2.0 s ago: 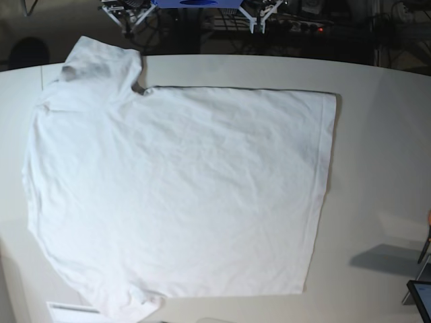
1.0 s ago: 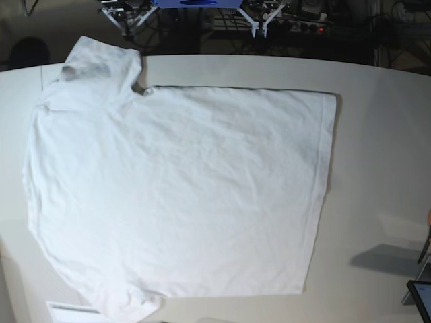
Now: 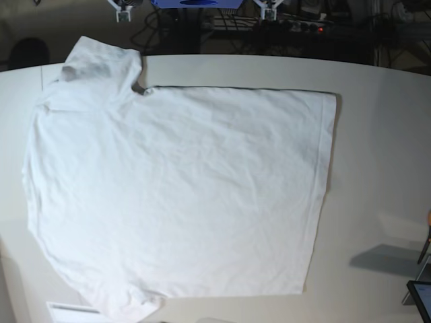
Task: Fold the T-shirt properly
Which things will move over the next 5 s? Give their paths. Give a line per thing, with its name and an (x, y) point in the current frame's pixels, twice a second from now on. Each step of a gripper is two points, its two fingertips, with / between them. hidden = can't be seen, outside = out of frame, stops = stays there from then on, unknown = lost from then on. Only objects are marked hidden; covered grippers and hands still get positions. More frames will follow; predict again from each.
robot's left gripper: (264, 3)/(264, 3) (294, 20)/(294, 20) (306, 38)/(306, 38) (338, 72)/(338, 72) (339, 81)/(339, 81) (357, 85)/(357, 85) (358, 85)/(358, 85) (353, 84)/(353, 84) (353, 87)/(353, 87) (353, 85)/(353, 85) (353, 83)/(353, 83)
robot's right gripper: (134, 3)/(134, 3) (106, 13)/(106, 13) (81, 36)/(81, 36) (50, 68)/(50, 68) (66, 78)/(54, 71) (58, 84)/(47, 75) (70, 77)/(58, 69) (75, 78)/(62, 72) (82, 74)/(70, 69) (100, 66)/(93, 64) (107, 58)/(100, 57)

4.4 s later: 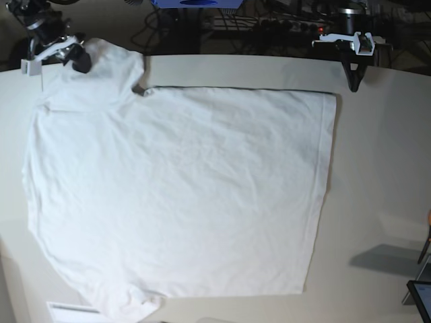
robot's left gripper: (353, 87)/(353, 87) (353, 83)/(353, 83) (354, 86)/(353, 86) (351, 84)/(349, 84) (347, 81)/(330, 86) (327, 97)/(312, 103) (323, 98)/(308, 105) (309, 96)/(298, 103) (307, 78)/(296, 84) (336, 86)/(326, 94) (329, 83)/(321, 93)
robot's right gripper: (92, 68)/(84, 65) (107, 58)/(100, 57) (110, 59)/(104, 57) (108, 61)/(108, 61) stops

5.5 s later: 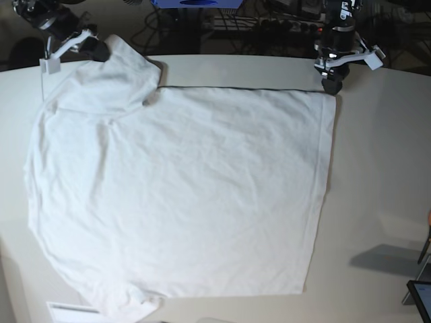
white T-shirt: (170, 182) (170, 182) (170, 182) (170, 183) (174, 184) (178, 185) (181, 188) (179, 196) (179, 200) (179, 204) (180, 207)
robot's left gripper: (332, 80)/(326, 92) (331, 94)/(325, 107) (317, 104)/(314, 113) (315, 105)/(314, 106) (317, 94)/(316, 95) (332, 108)/(331, 109) (335, 122)/(335, 123) (329, 121)/(328, 122) (331, 133)/(330, 135) (333, 147)/(332, 149) (333, 156)/(333, 157)
robot's right gripper: (109, 58)/(109, 58) (109, 58)/(108, 58) (109, 57)/(108, 57) (109, 58)/(108, 58) (102, 59)/(102, 59) (93, 83)/(92, 84) (62, 116)/(62, 116) (53, 131)/(52, 131) (57, 141)/(57, 141) (55, 153)/(55, 153) (57, 155)/(57, 155)

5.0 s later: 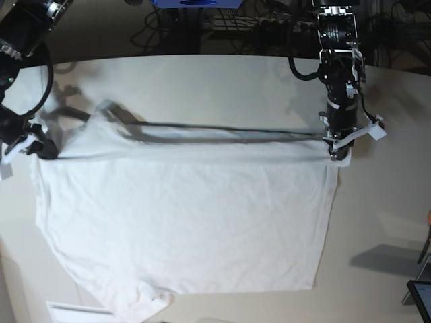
robot's left gripper: (333, 156)/(333, 157) (326, 150)/(325, 152) (326, 150)/(325, 151) (330, 152)/(329, 153) (332, 155)/(331, 157) (332, 155)/(331, 157) (331, 155)/(331, 156) (331, 157)/(331, 159) (333, 171)/(332, 173) (324, 160)/(319, 175) (320, 170)/(315, 186)
robot's right gripper: (57, 155)/(57, 155) (66, 154)/(63, 153) (48, 159)/(41, 158) (96, 107)/(90, 106) (118, 107)/(108, 103) (121, 116)/(112, 113) (121, 120)/(118, 119) (131, 135)/(130, 135) (121, 153)/(120, 152) (127, 152)/(126, 152) (122, 154)/(121, 154)

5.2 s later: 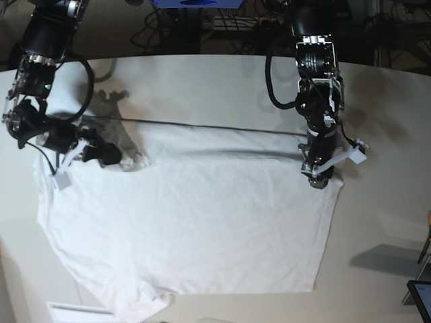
robot's left gripper: (317, 172)/(313, 188) (321, 180)/(317, 196) (332, 174)/(329, 190) (331, 171)/(329, 188) (340, 169)/(336, 185) (328, 187)/(327, 188) (329, 178)/(329, 178) (330, 175)/(329, 175) (330, 166)/(330, 166) (337, 160)/(337, 160) (346, 177)/(345, 177)
robot's right gripper: (122, 159)/(121, 159) (116, 169)/(115, 169) (126, 187)/(125, 187) (134, 194)/(132, 194) (148, 206)/(138, 208) (85, 177)/(85, 177) (74, 138)/(74, 138) (55, 133)/(54, 133) (58, 131)/(57, 131) (48, 135)/(48, 135) (40, 155)/(40, 155)

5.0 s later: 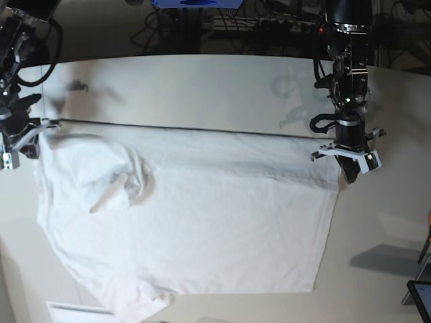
white T-shirt: (181, 210) (181, 210) (181, 209) (182, 203) (183, 189) (185, 179) (189, 172) (190, 168) (192, 164) (192, 161) (191, 158)
robot's left gripper: (346, 177)/(345, 177) (339, 183)/(339, 183) (325, 167)/(325, 167) (325, 149)/(325, 149) (323, 130)/(323, 130) (322, 111)/(321, 111) (337, 103)/(336, 103) (340, 104)/(340, 104) (340, 104)/(340, 104) (340, 97)/(340, 97) (333, 102)/(332, 102)
robot's right gripper: (40, 155)/(40, 155) (62, 141)/(61, 141) (60, 139)/(59, 139) (59, 126)/(59, 126) (59, 105)/(59, 105) (61, 97)/(60, 97) (59, 92)/(58, 92) (59, 86)/(59, 86) (60, 80)/(59, 80) (60, 80)/(59, 80) (56, 75)/(55, 76)

